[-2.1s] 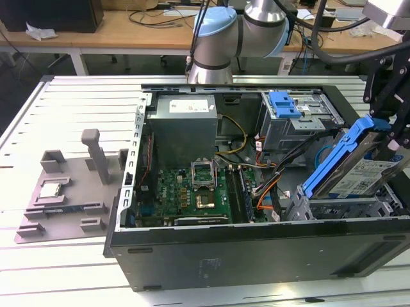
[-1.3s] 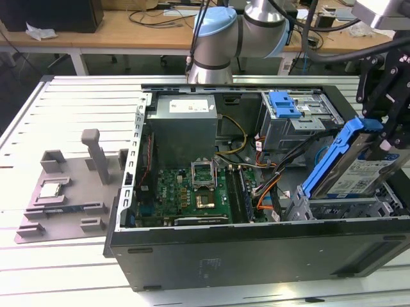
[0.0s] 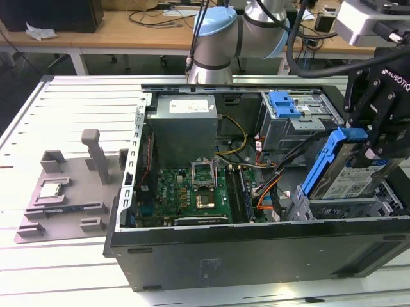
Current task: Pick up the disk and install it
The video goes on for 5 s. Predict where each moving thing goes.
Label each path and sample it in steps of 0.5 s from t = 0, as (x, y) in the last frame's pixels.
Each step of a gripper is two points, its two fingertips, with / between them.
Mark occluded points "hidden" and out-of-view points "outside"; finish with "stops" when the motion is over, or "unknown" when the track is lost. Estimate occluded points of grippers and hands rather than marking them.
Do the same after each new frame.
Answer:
hard drive in blue caddy: (346, 172) (344, 175) (342, 178) (338, 186) (332, 199) stops
black two-finger gripper: (356, 165)/(350, 153) (352, 170)/(346, 158) (348, 176)/(343, 163) (346, 179)/(339, 165) (348, 179)/(336, 162) (345, 174)/(339, 165) (343, 171)/(341, 166) (345, 171)/(343, 166) (350, 169)/(347, 164) (359, 162)/(356, 157) (361, 159)/(358, 154)

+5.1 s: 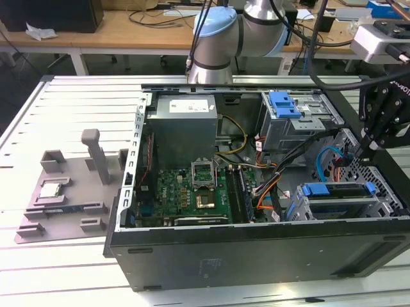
black two-finger gripper: (362, 159)/(358, 153) (365, 161)/(354, 147) (363, 160)/(352, 143) (357, 155)/(347, 141) (352, 156)/(343, 144) (349, 157)/(343, 149) (347, 157)/(344, 152) (349, 160)/(345, 156) (350, 168)/(347, 163) (352, 178)/(349, 174) (353, 185)/(350, 180)

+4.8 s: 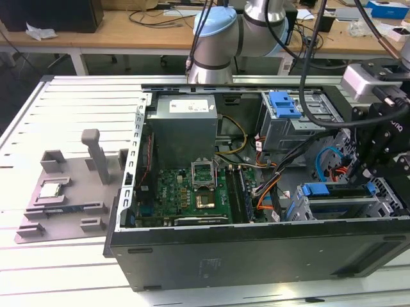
black two-finger gripper: (354, 184)/(350, 180) (352, 185)/(349, 181) (351, 186)/(348, 182) (350, 188)/(347, 183) (350, 188)/(347, 183) (350, 189)/(347, 184) (353, 185)/(348, 178) (358, 180)/(351, 170) (362, 176)/(353, 163) (367, 171)/(355, 156) (367, 168)/(355, 153)

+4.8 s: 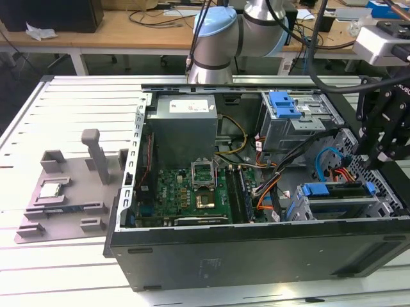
blue SATA cable: (329, 161) (329, 162) (329, 162) (329, 163) (329, 163) (328, 164) (328, 166) (328, 167) stops
black two-finger gripper: (370, 168)/(356, 152) (364, 169)/(353, 154) (358, 169)/(349, 157) (352, 169)/(345, 160) (346, 169)/(341, 162) (345, 174)/(340, 167) (343, 178)/(339, 172) (342, 183)/(338, 177) (342, 185)/(338, 180) (343, 188)/(339, 183) (343, 188)/(339, 183)

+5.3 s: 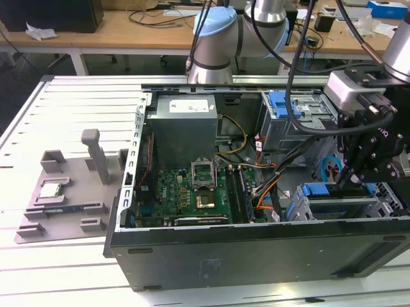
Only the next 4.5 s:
black two-finger gripper: (343, 189)/(339, 184) (343, 187)/(340, 182) (344, 187)/(340, 182) (343, 188)/(339, 183) (342, 186)/(338, 181) (341, 186)/(337, 180) (343, 187)/(336, 177) (345, 182)/(338, 171) (348, 172)/(342, 163) (350, 162)/(346, 156)

